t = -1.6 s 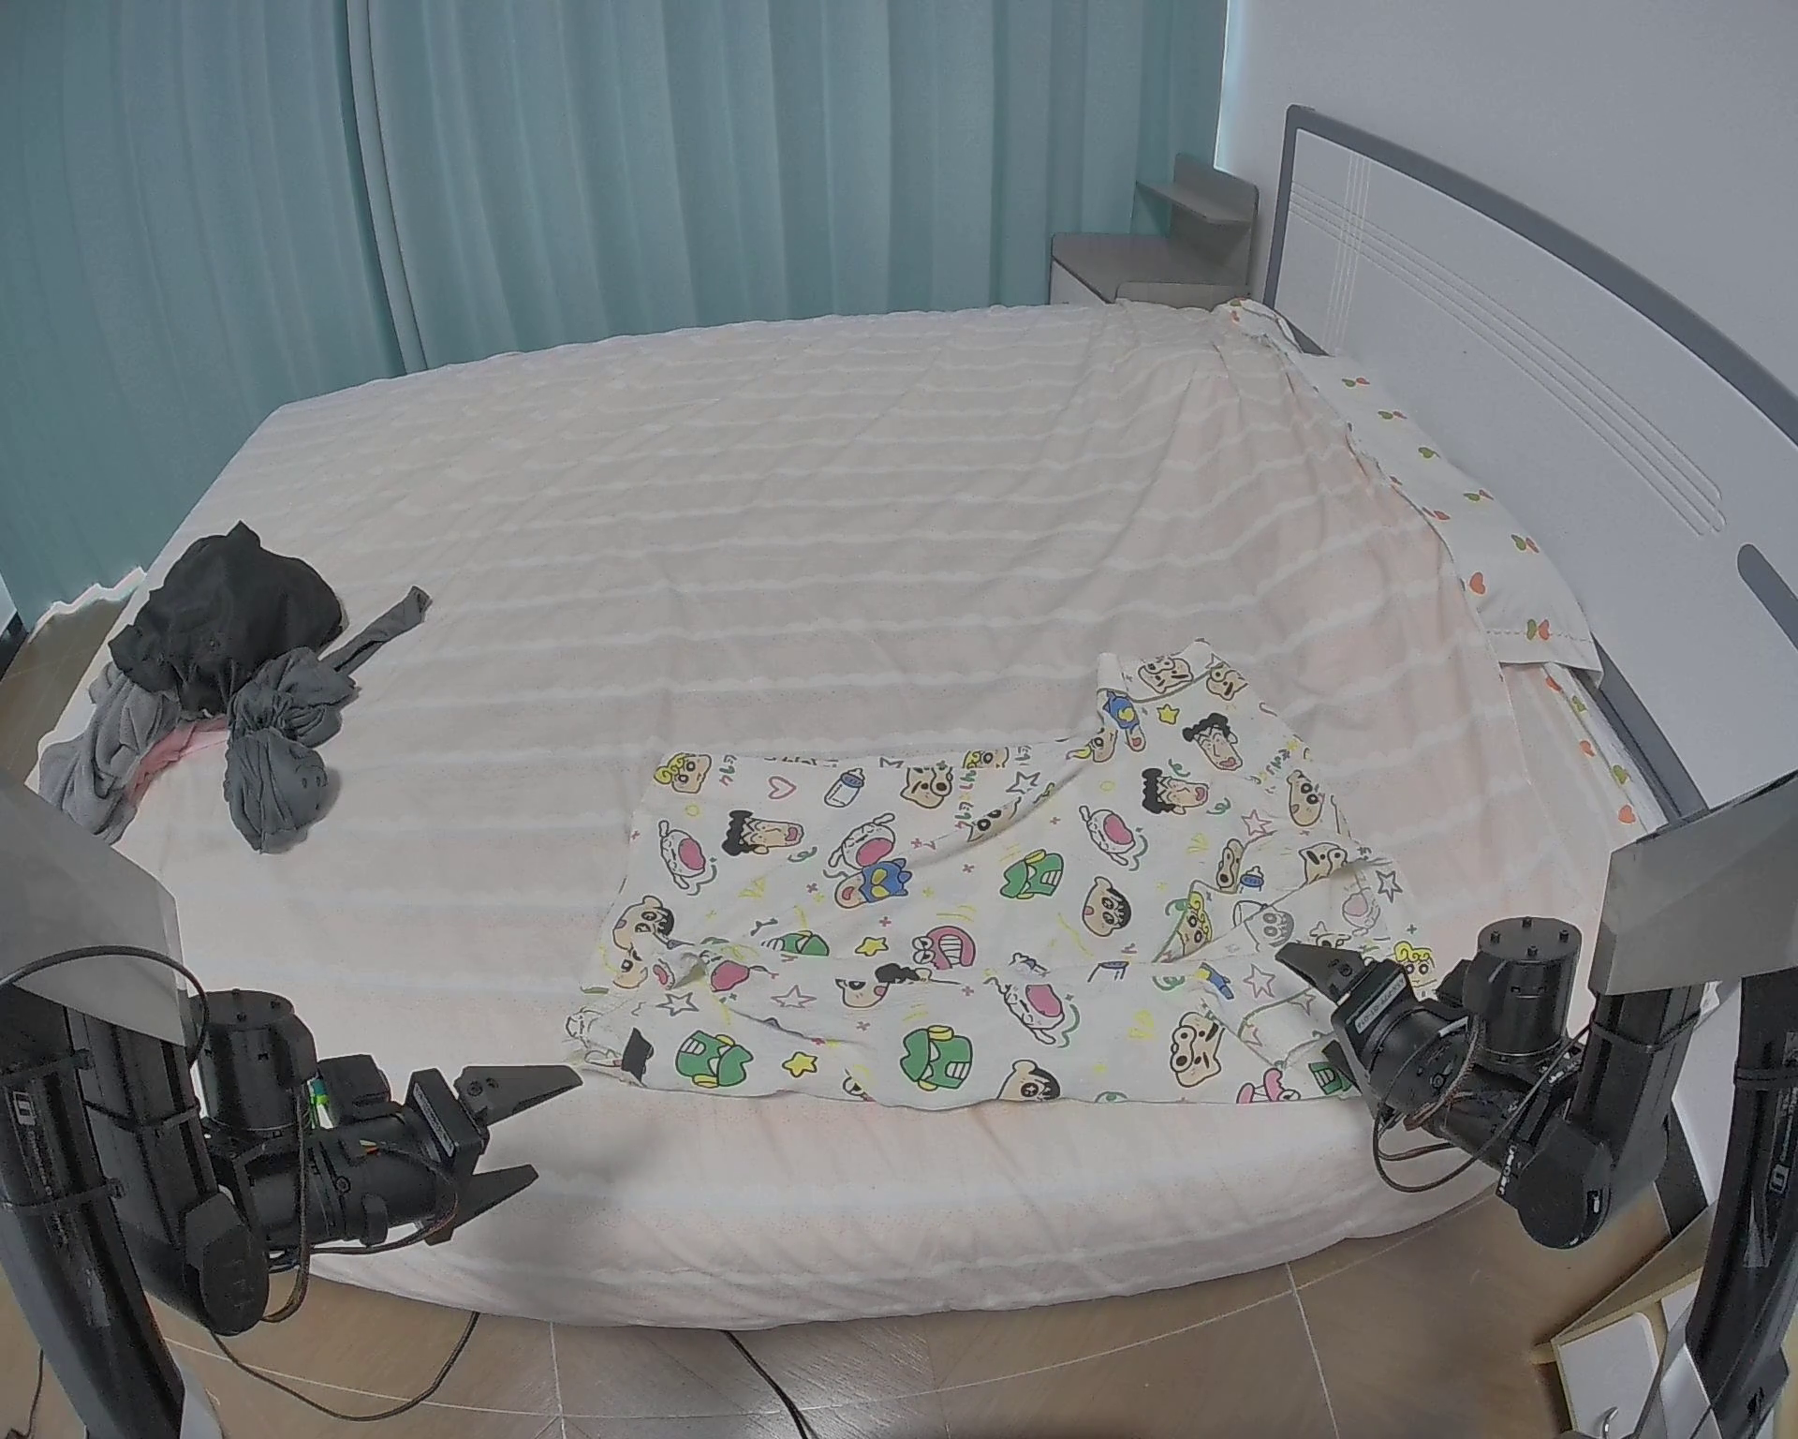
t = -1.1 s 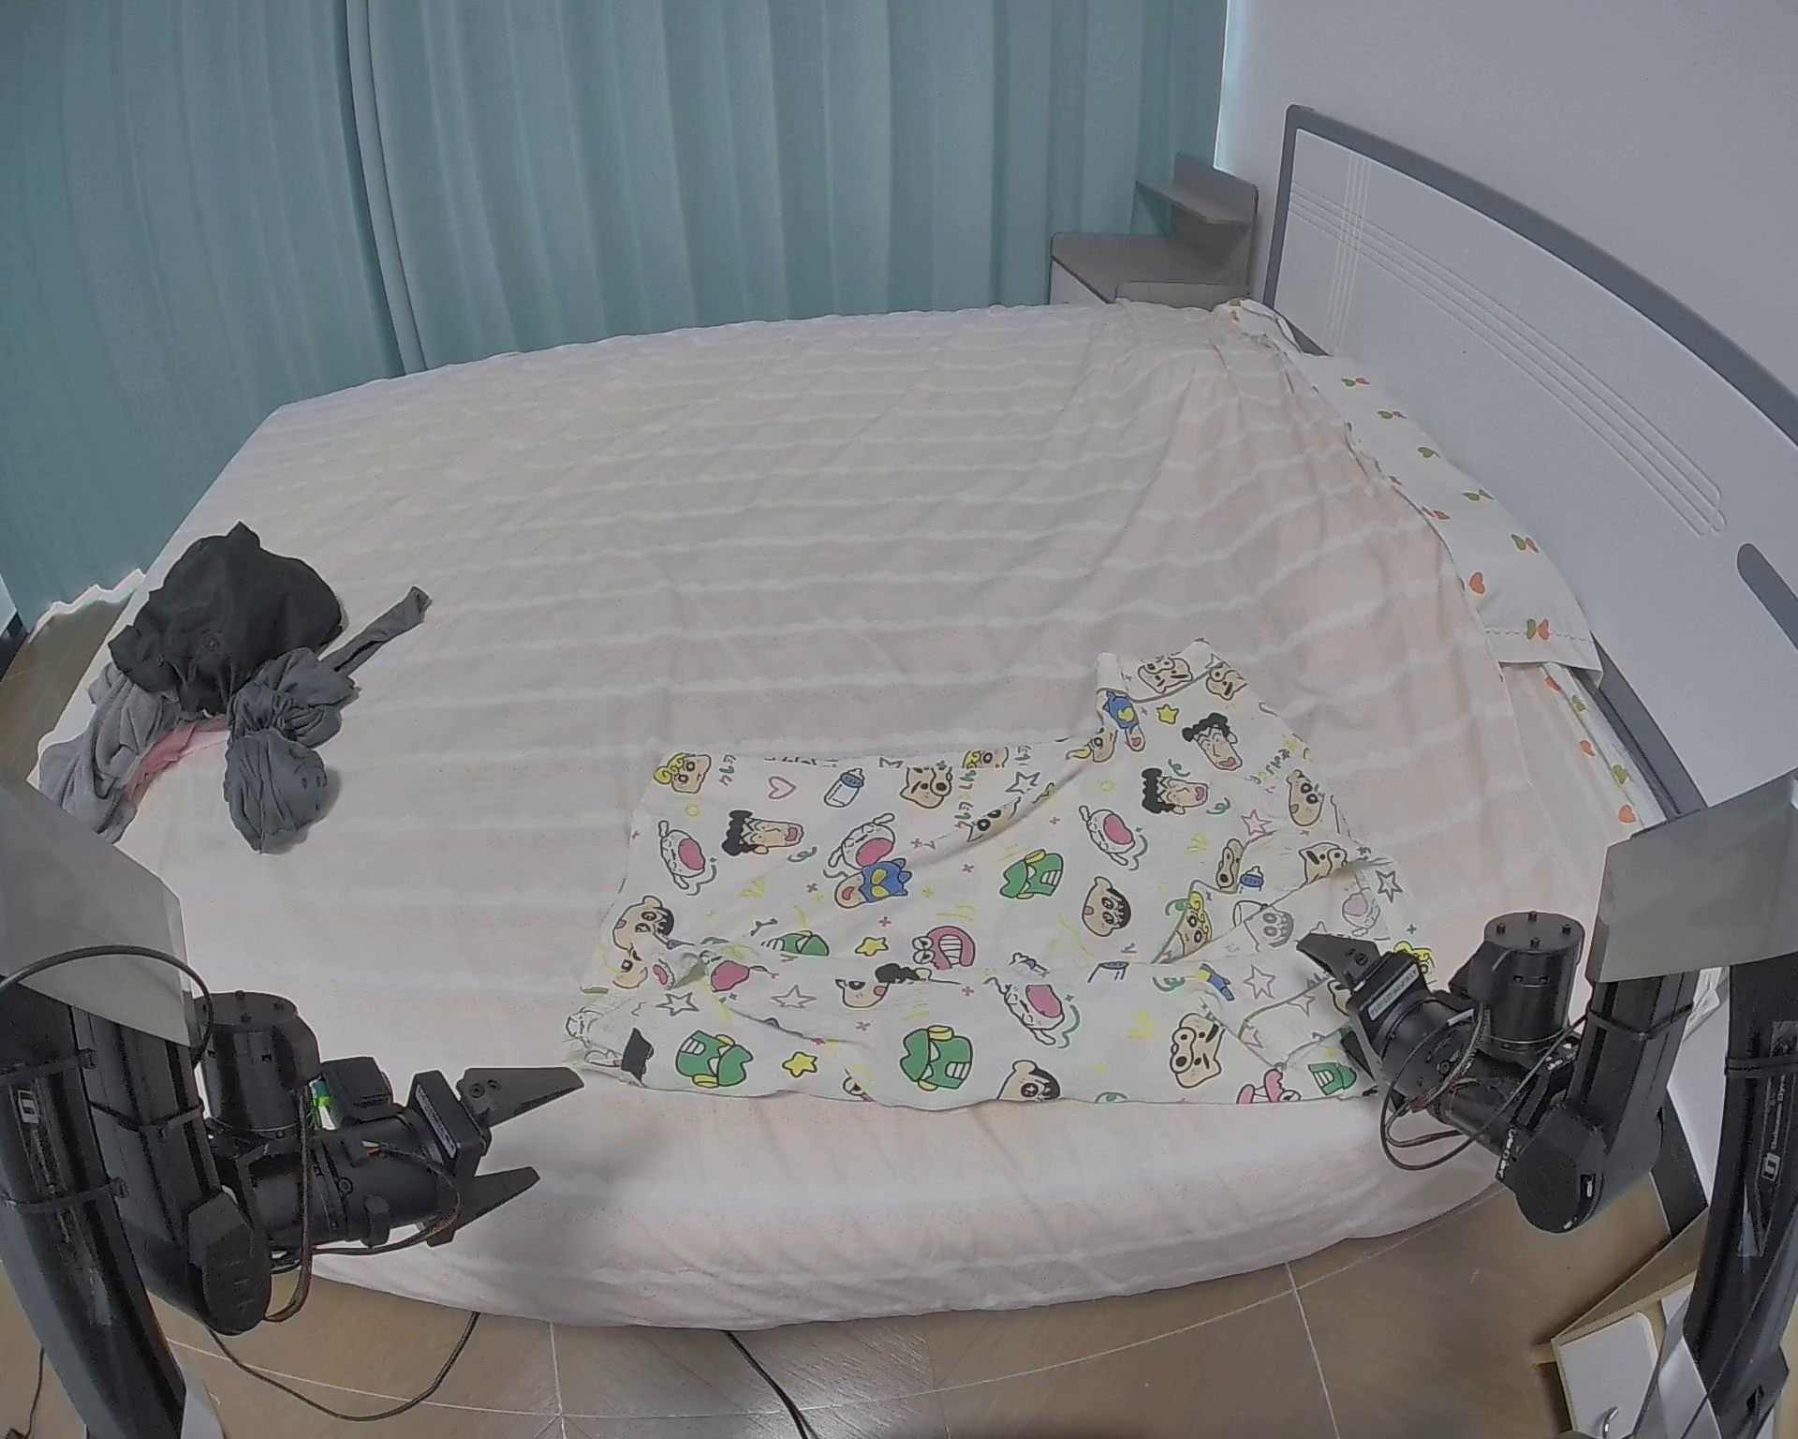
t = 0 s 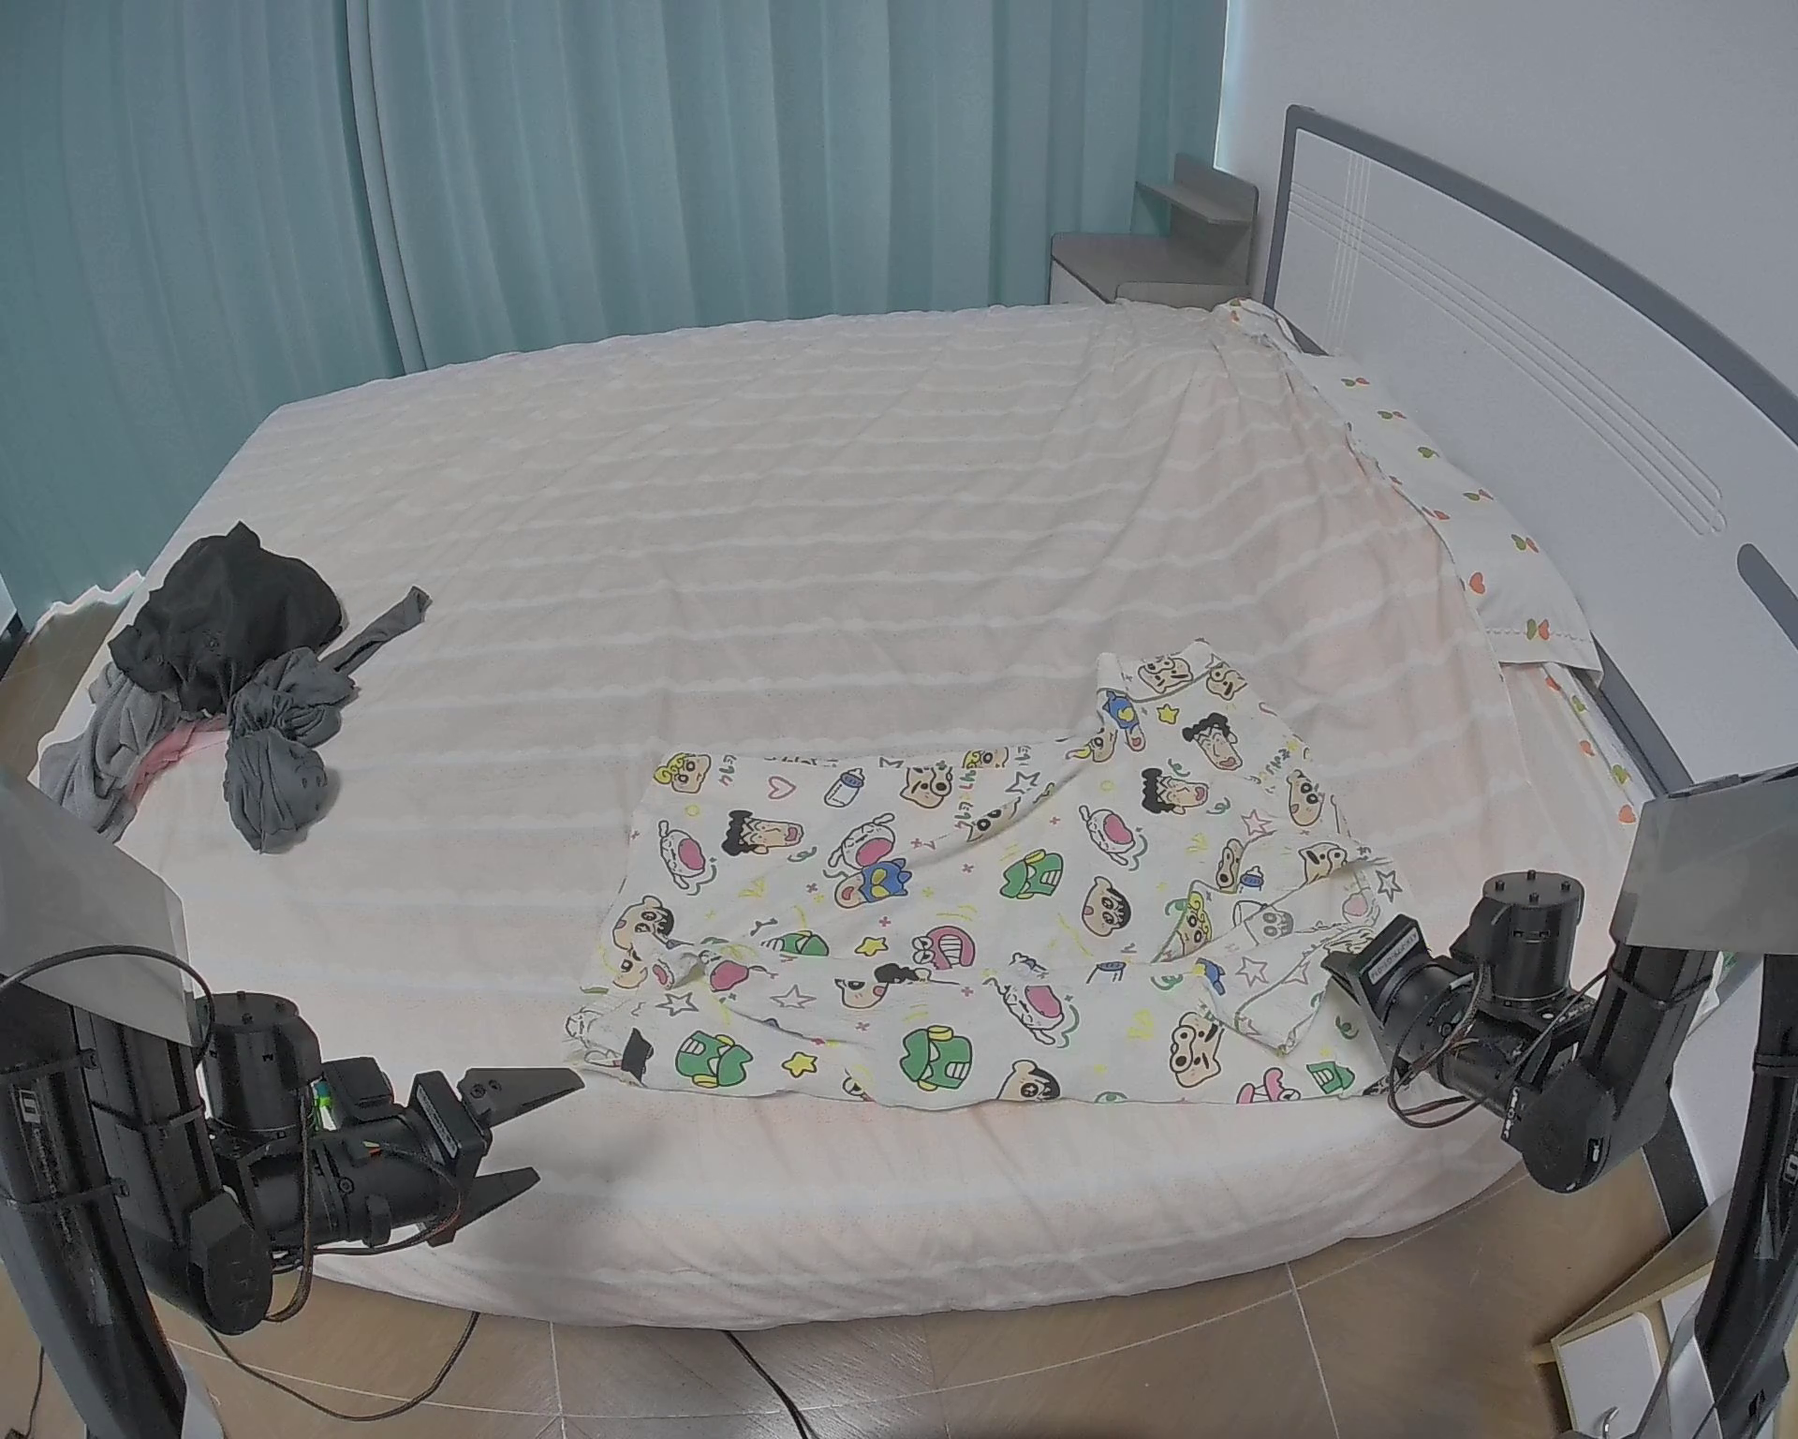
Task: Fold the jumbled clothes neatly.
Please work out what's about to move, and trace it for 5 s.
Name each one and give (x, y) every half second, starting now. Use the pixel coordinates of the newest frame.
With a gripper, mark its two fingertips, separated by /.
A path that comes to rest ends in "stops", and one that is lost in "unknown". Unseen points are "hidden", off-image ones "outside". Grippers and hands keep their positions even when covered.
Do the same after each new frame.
robot's right gripper: (1329, 949)/(1331, 953) (1326, 914)/(1329, 918) (1337, 930)/(1340, 934) (1334, 1017)/(1338, 1021) (1318, 1071)/(1321, 1075) (1286, 1018)/(1352, 1106) (1348, 981)/(1416, 1063) (1311, 937)/(1376, 1021) (1343, 946)/(1400, 1030) (1365, 863)/(1414, 956) (1368, 879)/(1413, 973)

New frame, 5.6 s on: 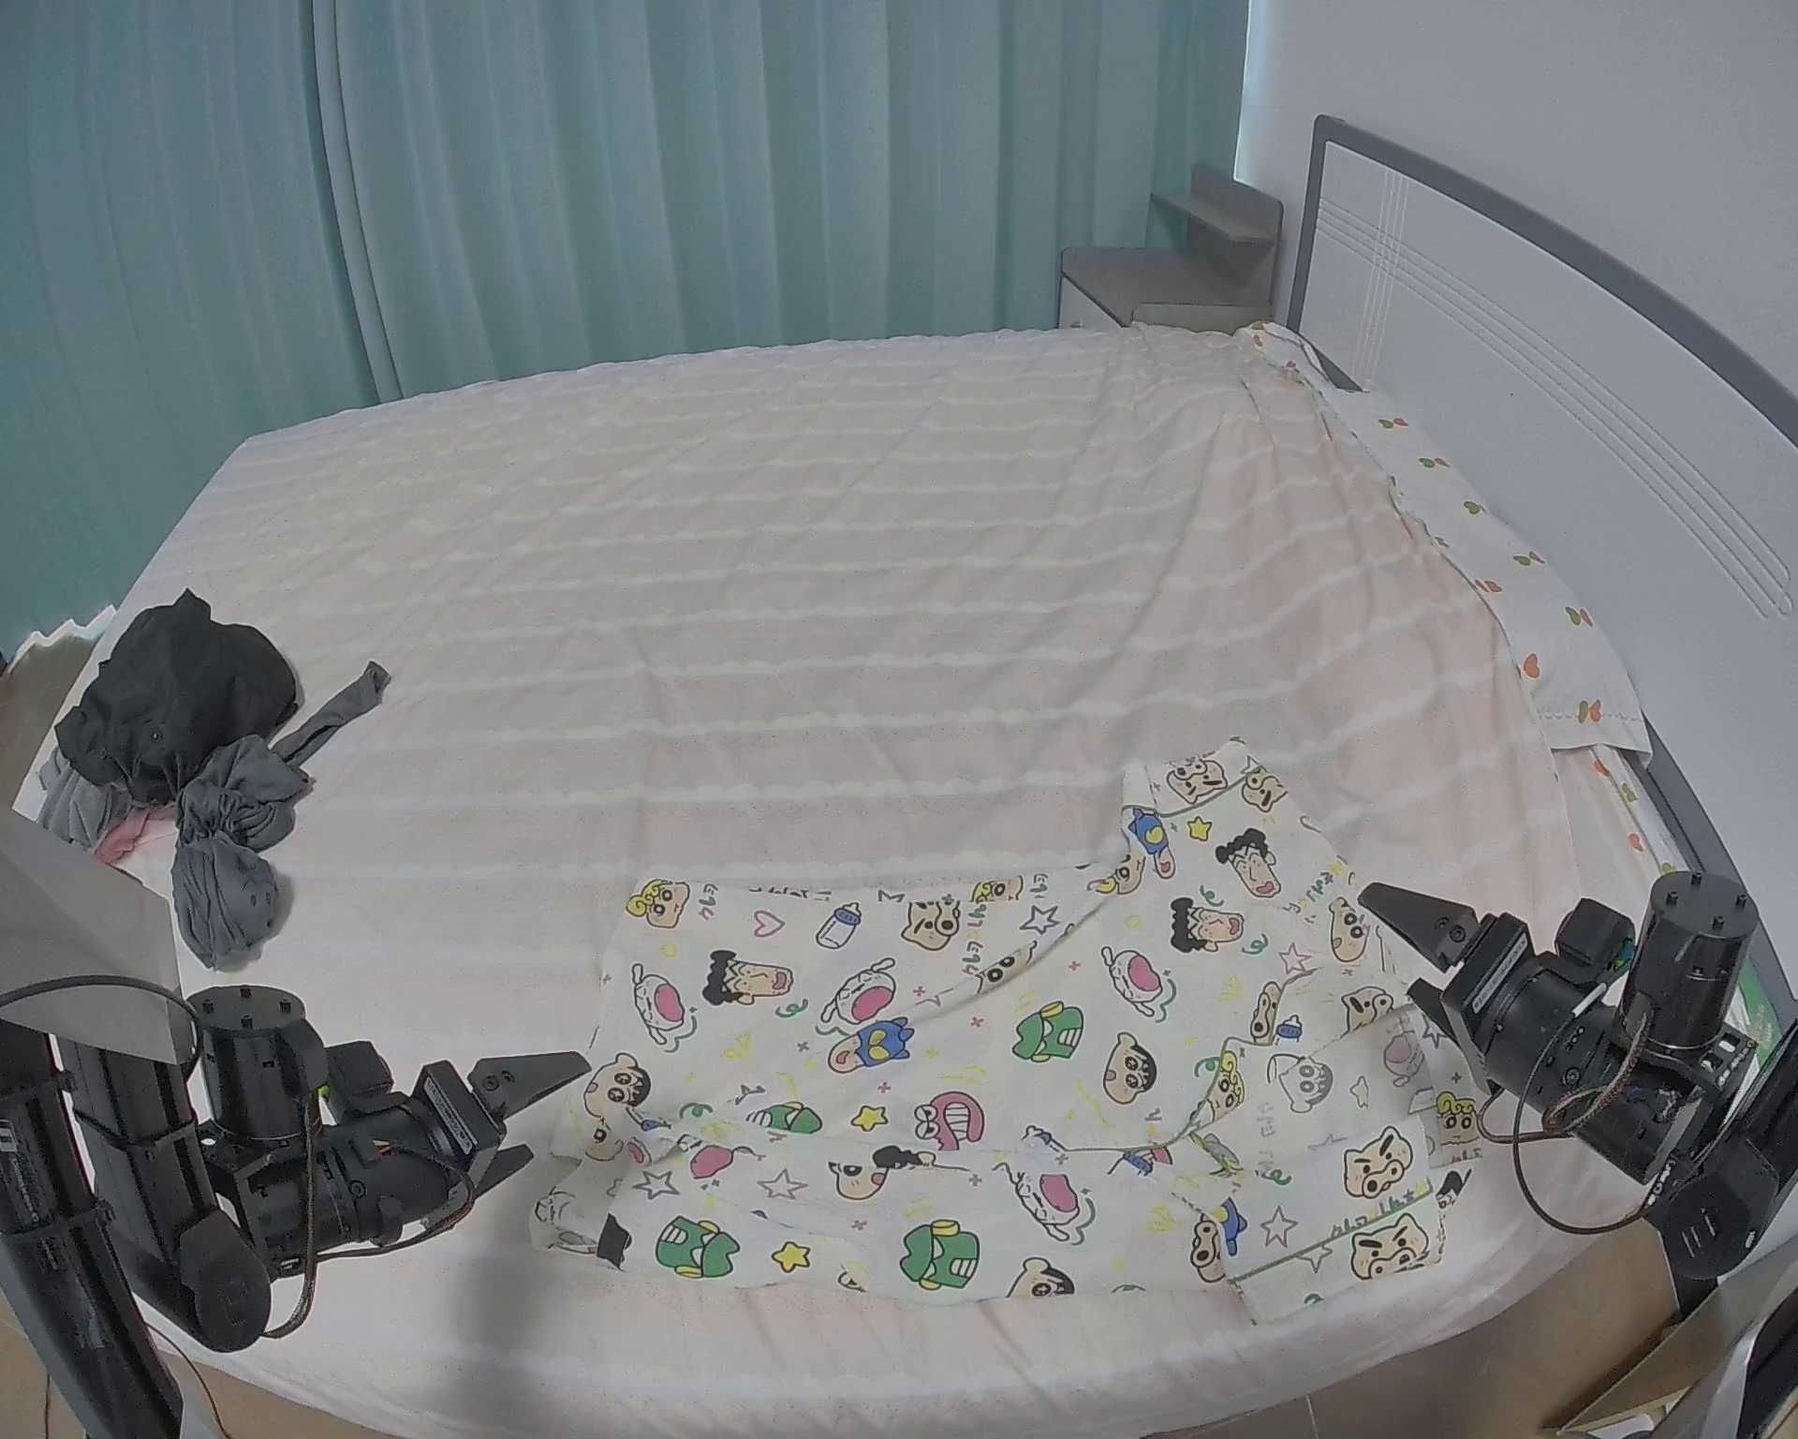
white cartoon-print shirt: (1028, 1071) (1028, 1093) (1028, 1093) (1028, 1093) (1028, 1093) (1028, 1093) (1021, 1092) (999, 1102) (980, 1119) (980, 1135) (980, 1152)
robot's left gripper: (524, 1150)/(575, 1066) (567, 1183)/(654, 1151) (658, 1190)/(774, 1160) (650, 1113)/(756, 1055) (575, 1049)/(676, 984) (571, 1009)/(682, 941) (574, 1004)/(681, 925) (575, 1000)/(684, 922) (576, 980)/(681, 896) (539, 963)/(664, 927) (523, 937)/(637, 922)
robot's right gripper: (1373, 882)/(1417, 975) (1370, 891)/(1415, 982) (1369, 898)/(1414, 989) (1368, 900)/(1414, 991) (1369, 902)/(1415, 992) (1367, 910)/(1415, 998) (1366, 914)/(1414, 1002) (1366, 916)/(1413, 1004) (1365, 917)/(1413, 1005) (1362, 920)/(1411, 1007) (1355, 930)/(1405, 1016)

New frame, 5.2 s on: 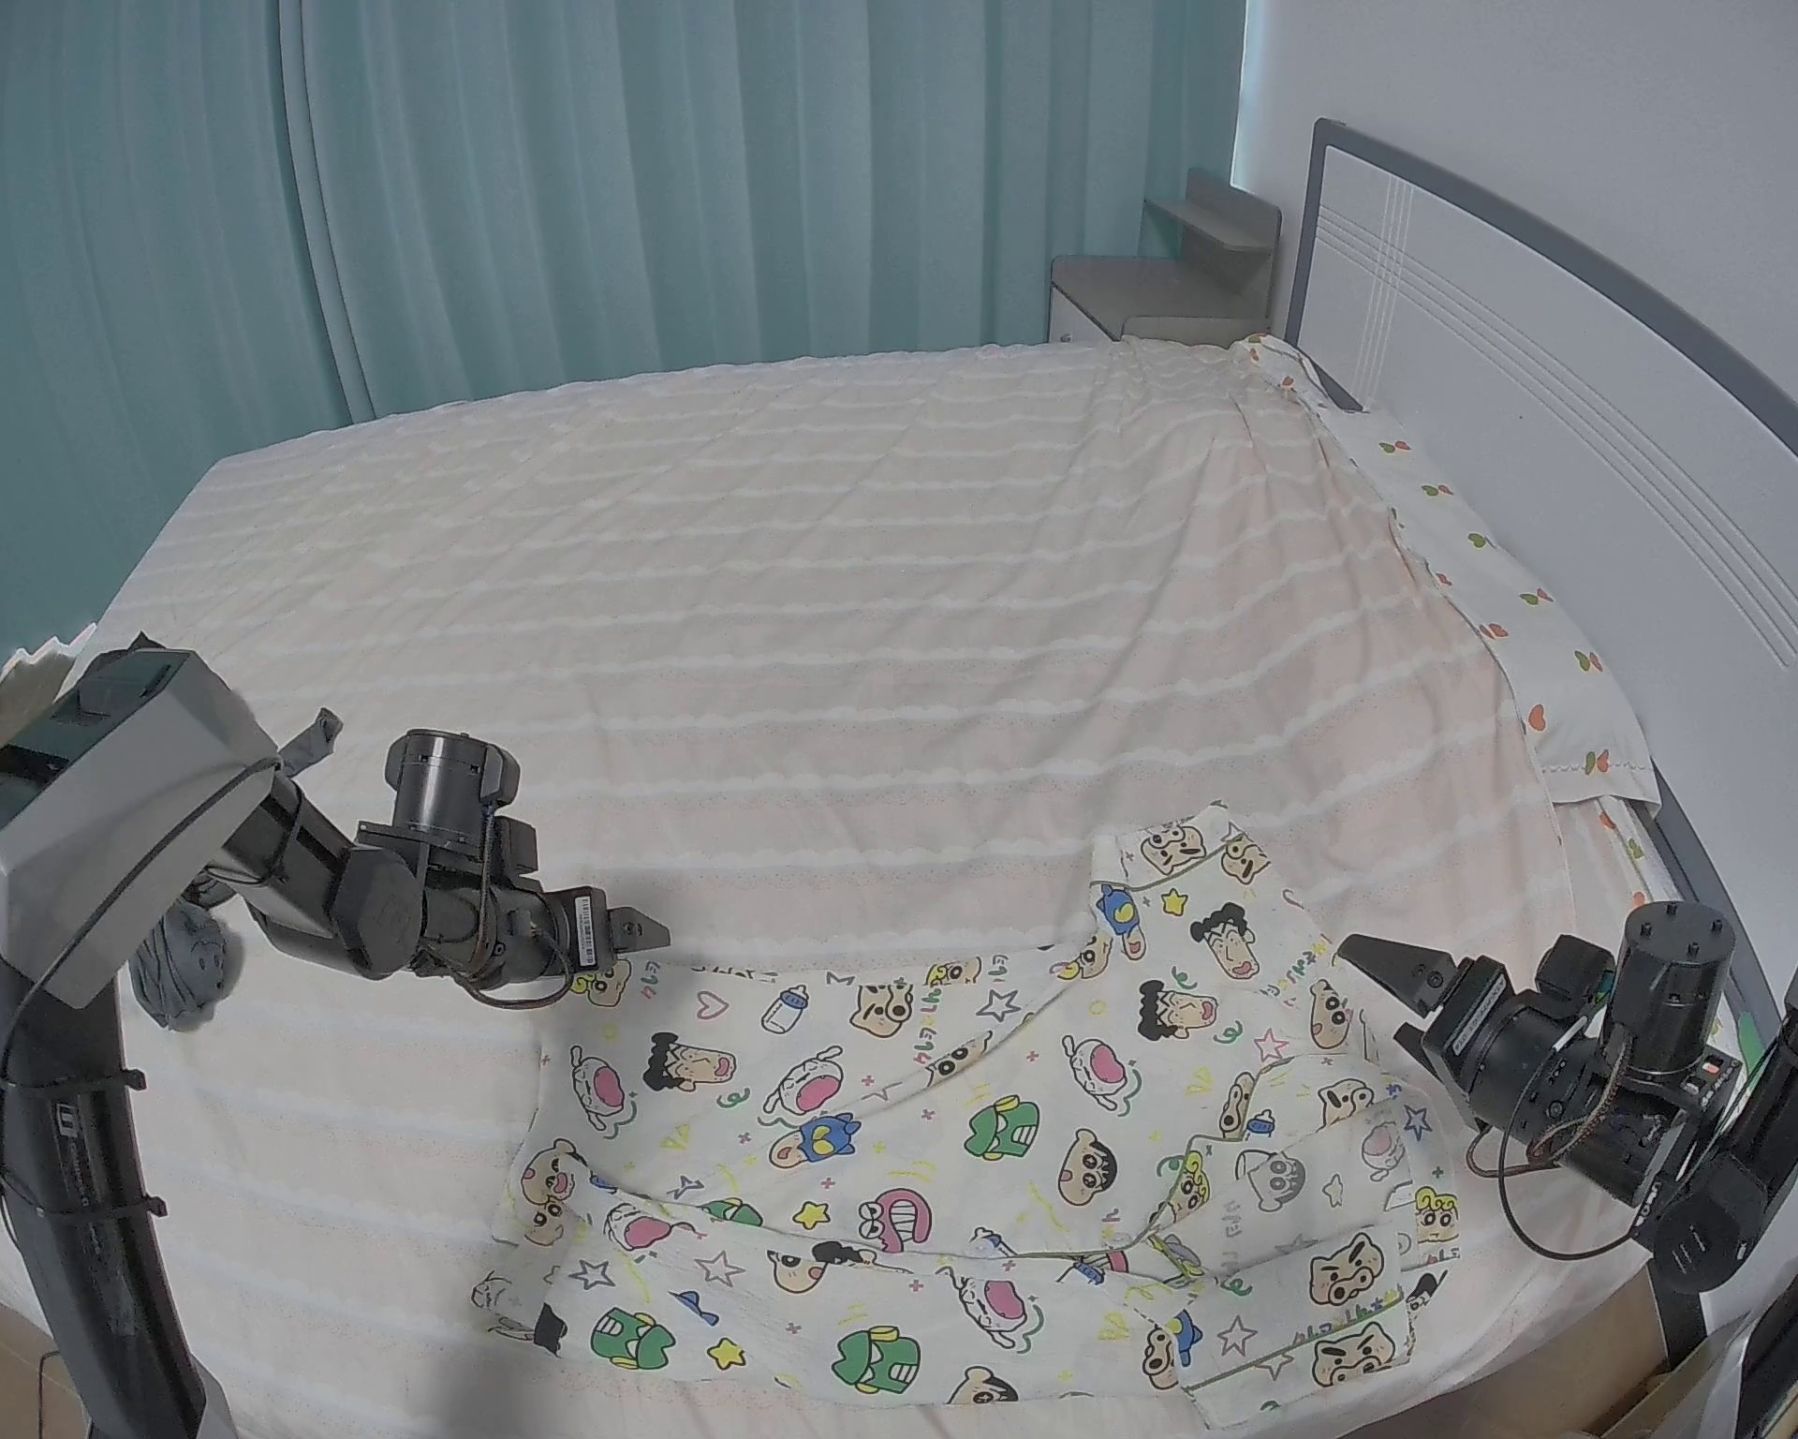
robot's left gripper: (545, 949)/(655, 933) (585, 990)/(690, 970) (567, 967)/(671, 946) (574, 981)/(678, 962) (566, 977)/(671, 963) (604, 981)/(667, 971) (622, 959)/(628, 957) (593, 903)/(598, 902) stops
robot's right gripper: (1352, 934)/(1402, 1019) (1348, 940)/(1400, 1025) (1346, 945)/(1398, 1030) (1344, 946)/(1397, 1030) (1342, 949)/(1395, 1032) (1337, 952)/(1392, 1035) (1324, 923)/(1391, 986) (1261, 842)/(1341, 882) (1198, 885)/(1280, 917) (1221, 906)/(1227, 908) (1248, 867)/(1251, 868)

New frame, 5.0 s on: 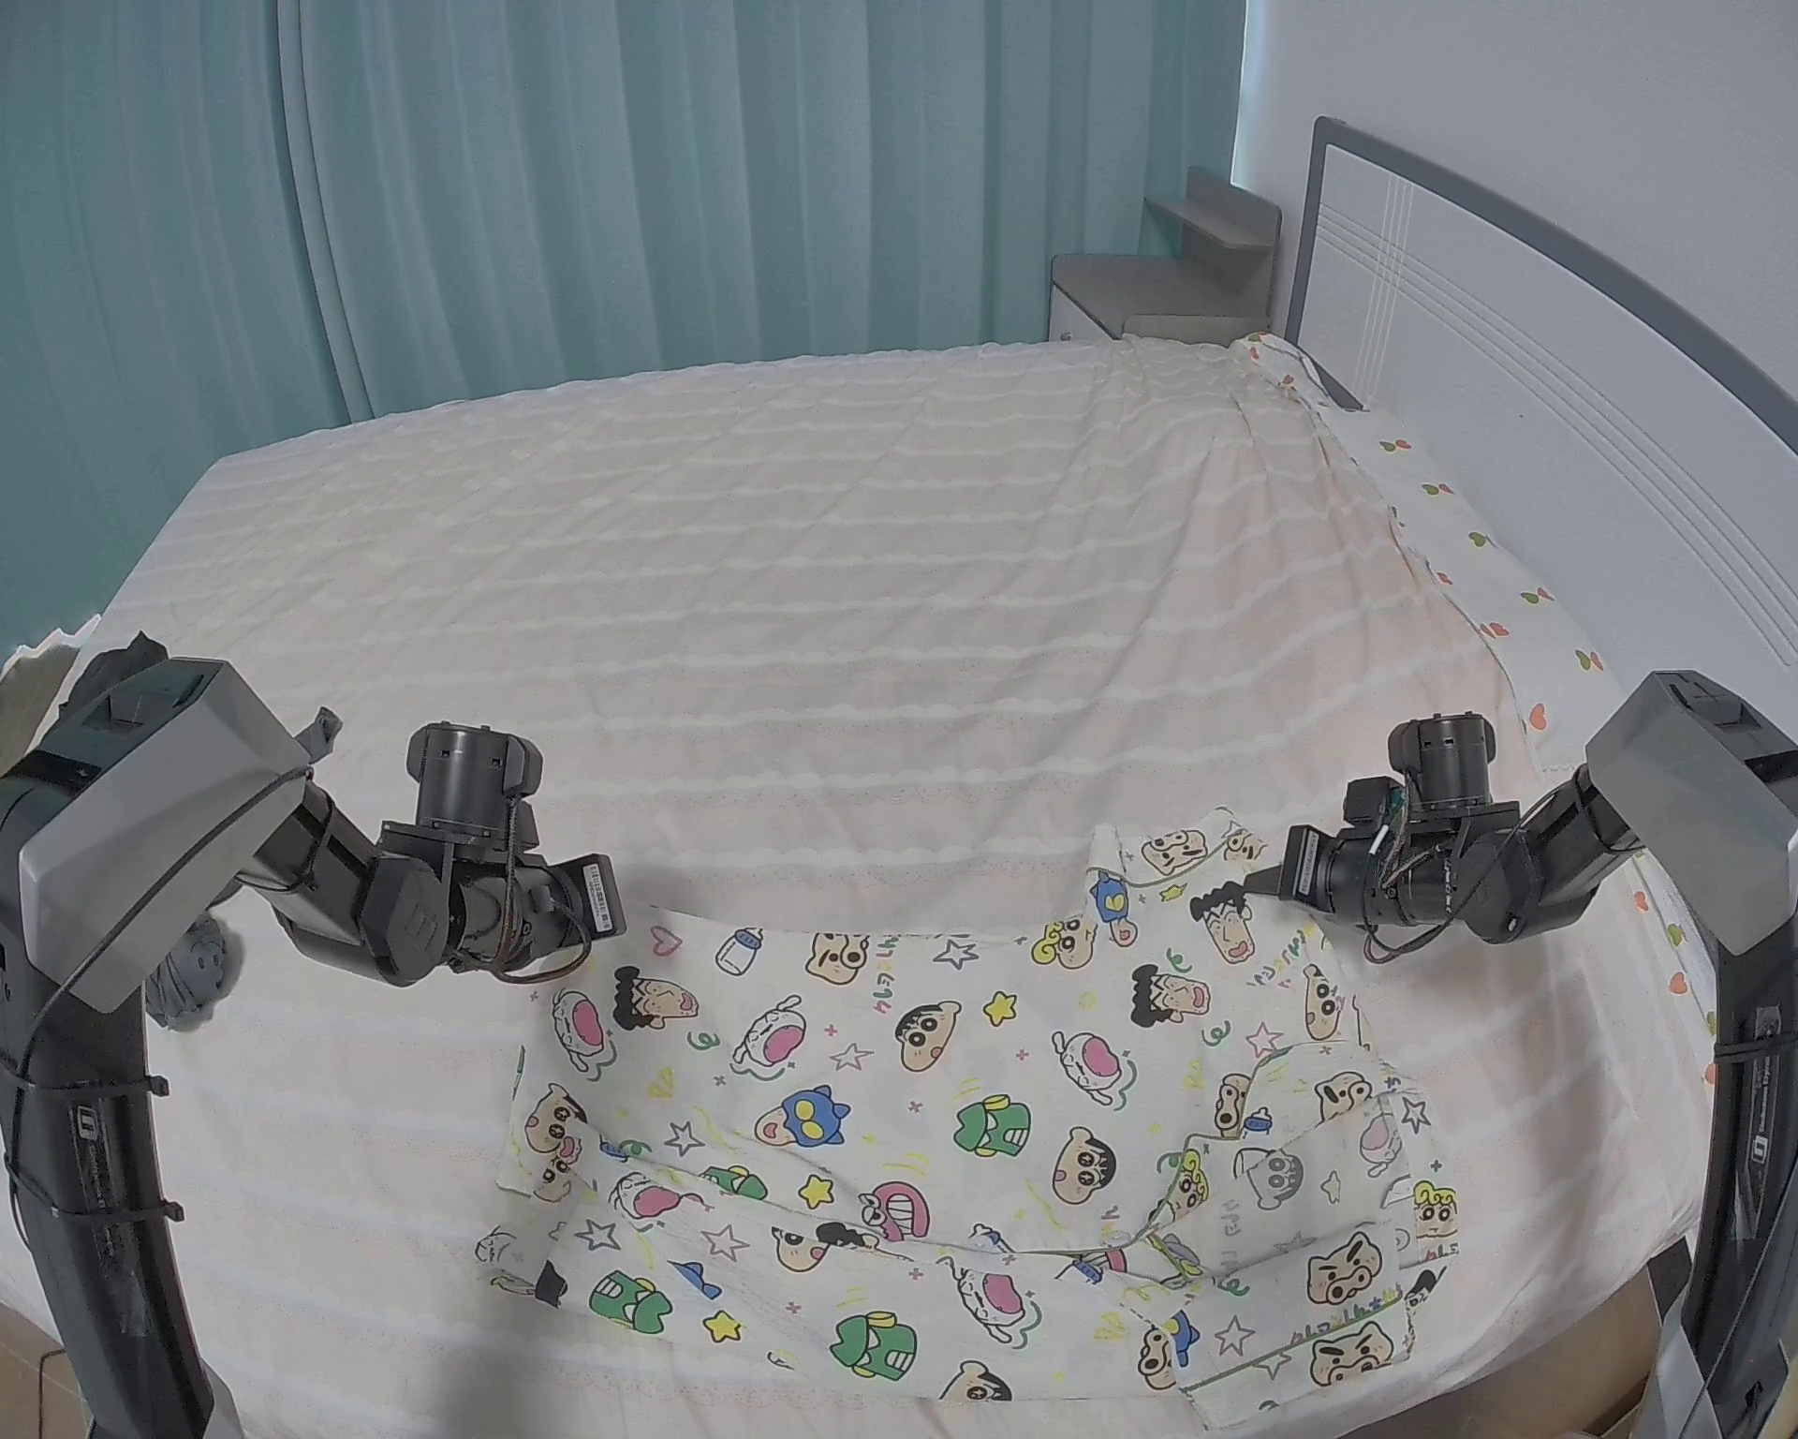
white cartoon-print shirt: (975, 1141) (972, 1128) (977, 1157) (982, 1190) (988, 1216) stops
robot's left gripper: (588, 905)/(593, 904) (590, 877)/(595, 876) (576, 899)/(581, 898) (571, 951)/(576, 951) (556, 1035)/(562, 1036) (568, 1101)/(574, 1103) (570, 1121)/(576, 1122) (516, 1083)/(635, 1109) (470, 1059)/(582, 1054) (470, 1115)/(551, 1043) (474, 1168)/(546, 1085)
robot's right gripper: (1245, 870)/(1249, 872) (1272, 841)/(1275, 842) (1297, 890)/(1300, 891) (1320, 1009)/(1322, 1009) (1326, 1106)/(1328, 1105) (1324, 1170)/(1327, 1169) (1323, 1202)/(1326, 1201) (1296, 1218)/(1359, 1199) (1387, 1109)/(1447, 1100) (1297, 1042)/(1349, 1074) (1250, 1081)/(1311, 1112)

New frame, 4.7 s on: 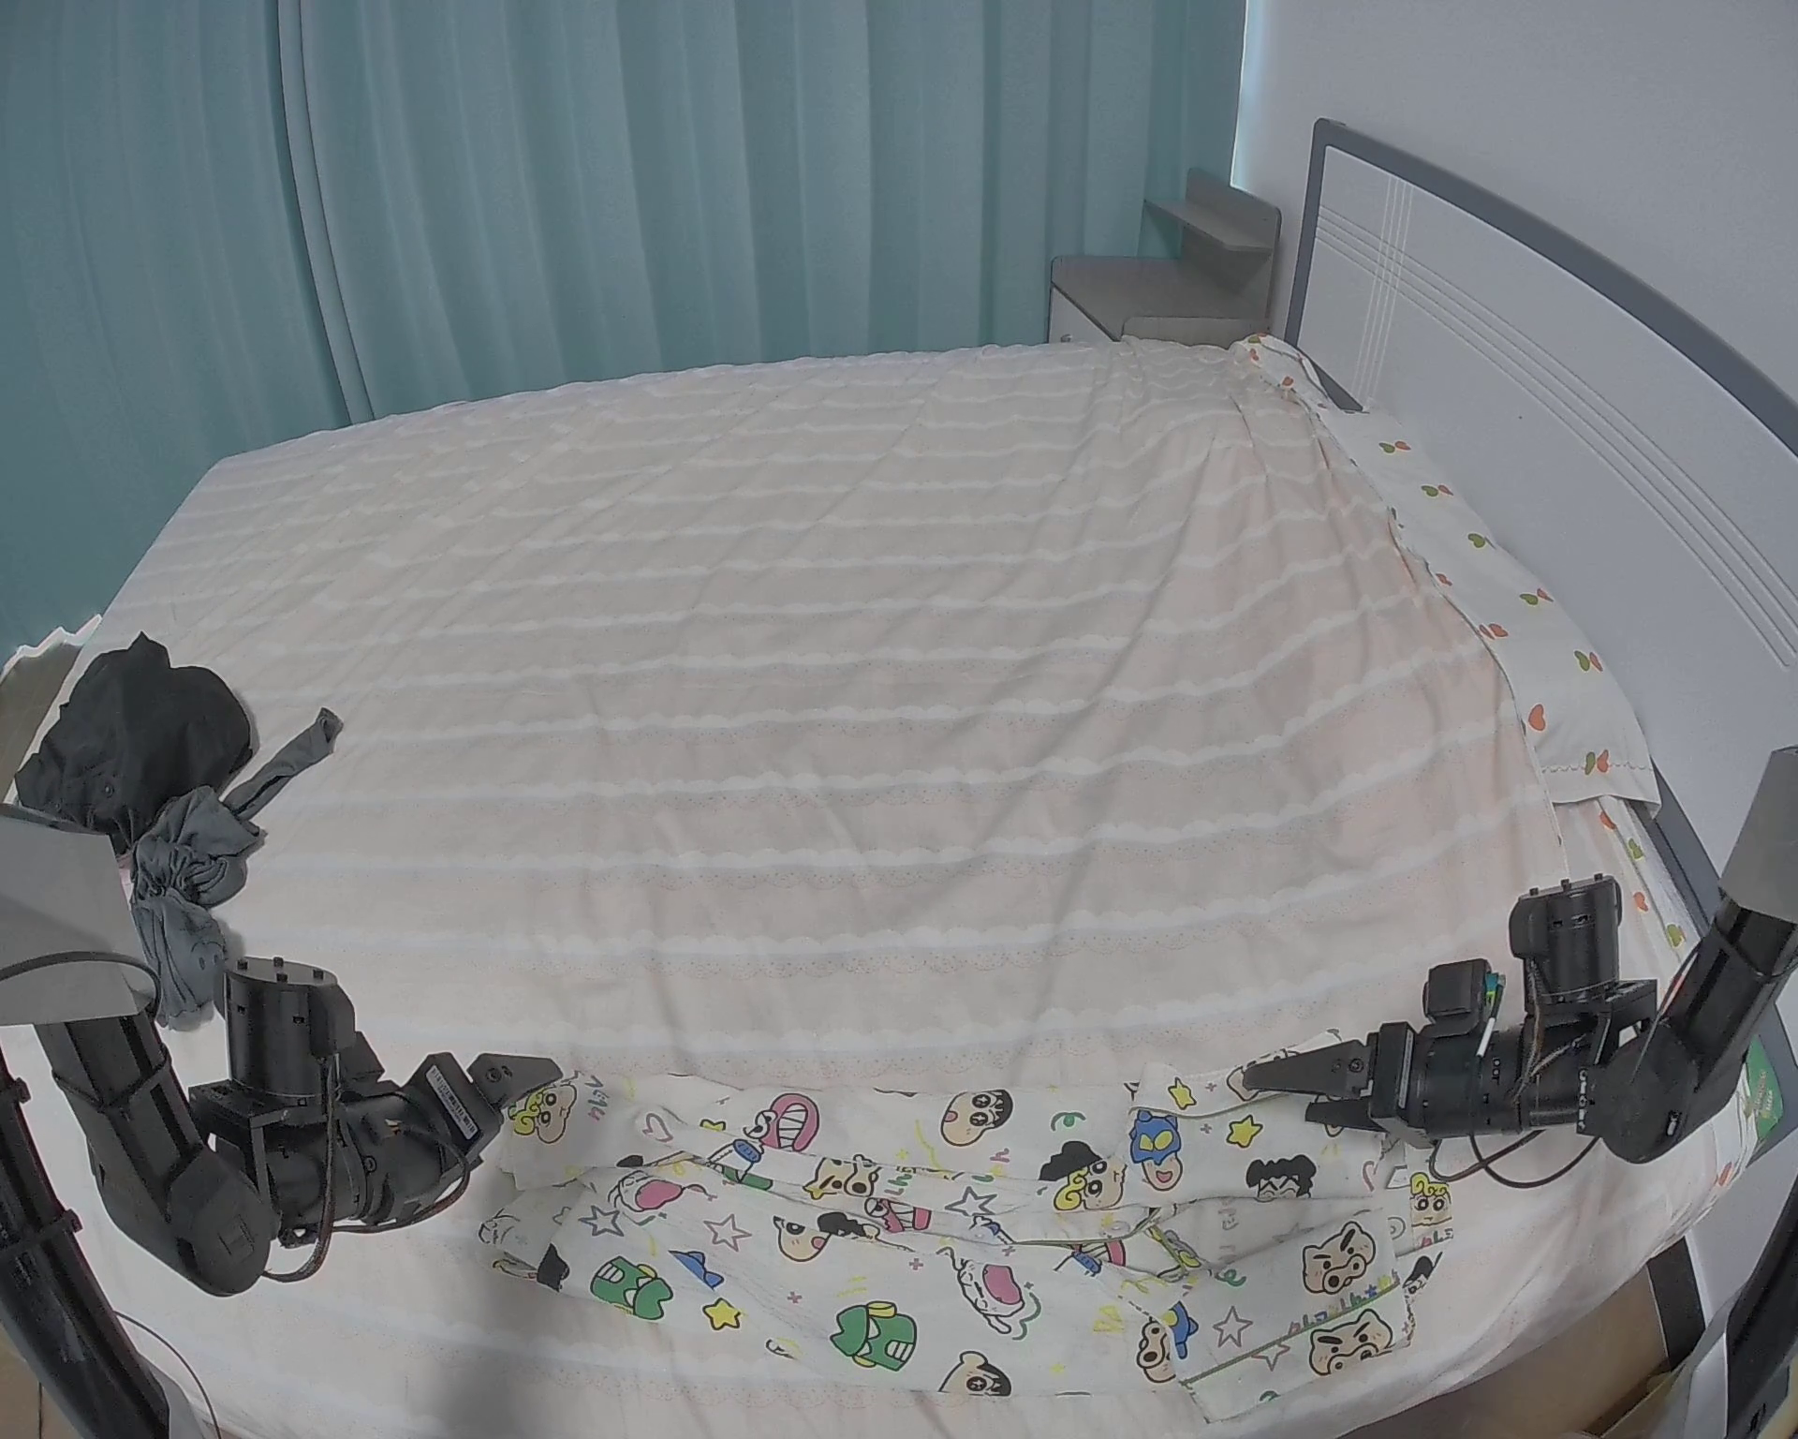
robot's left gripper: (476, 1151)/(550, 1068) (465, 1156)/(532, 1067) (490, 1202)/(544, 1086) (517, 1165)/(570, 1046) (552, 1159)/(589, 1097) (563, 1094)/(566, 1089) (557, 1039)/(562, 1036) (552, 1000)/(559, 998) (523, 1042)/(624, 996) (516, 914)/(643, 879) (534, 976)/(652, 961)
robot's right gripper: (1247, 1068)/(1308, 1101) (1290, 1043)/(1340, 1089) (1479, 897)/(1479, 986) (1536, 873)/(1515, 957) (1541, 870)/(1518, 952) (1536, 874)/(1514, 956) (1529, 880)/(1507, 961) (1528, 881)/(1506, 962) (1527, 882)/(1505, 963) (1521, 887)/(1499, 967) (1511, 901)/(1490, 981)

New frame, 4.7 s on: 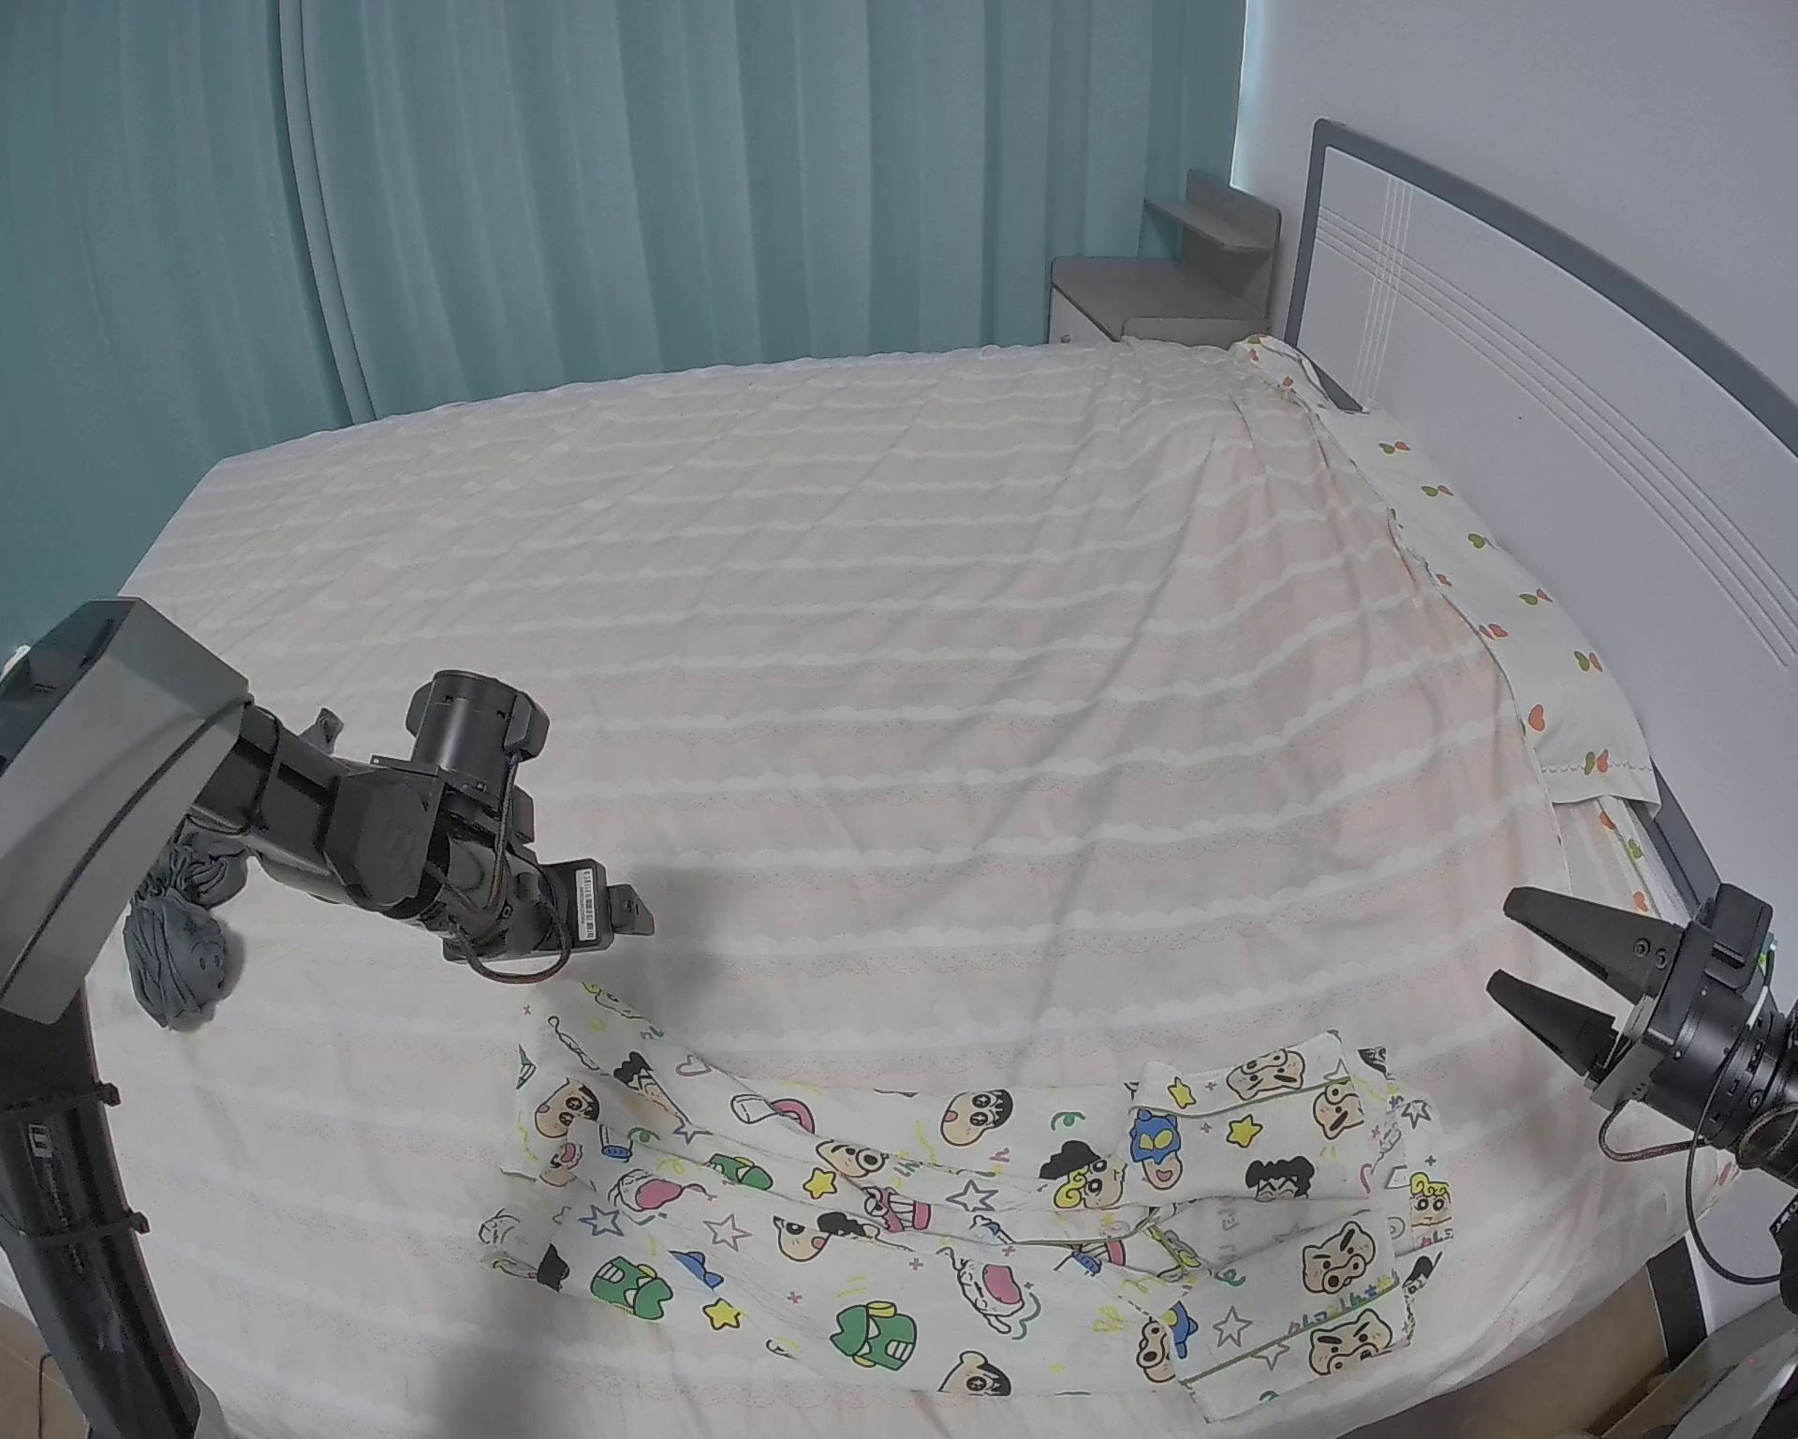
white cartoon-print shirt: (978, 1217) (978, 1217) (978, 1217) (979, 1220) (981, 1224) (984, 1229) (984, 1230) (985, 1232) (982, 1233) (936, 1228) (812, 1215)
robot's left gripper: (515, 938)/(639, 923) (556, 1005)/(671, 981) (602, 1020)/(607, 1019) (567, 1051)/(573, 1051) (552, 1088)/(557, 1088) (490, 1127)/(611, 1129) (489, 1145)/(609, 1148) (520, 1167)/(632, 1173) (563, 1185)/(571, 1186) (493, 1152)/(501, 1152) (383, 1128)/(389, 1127)

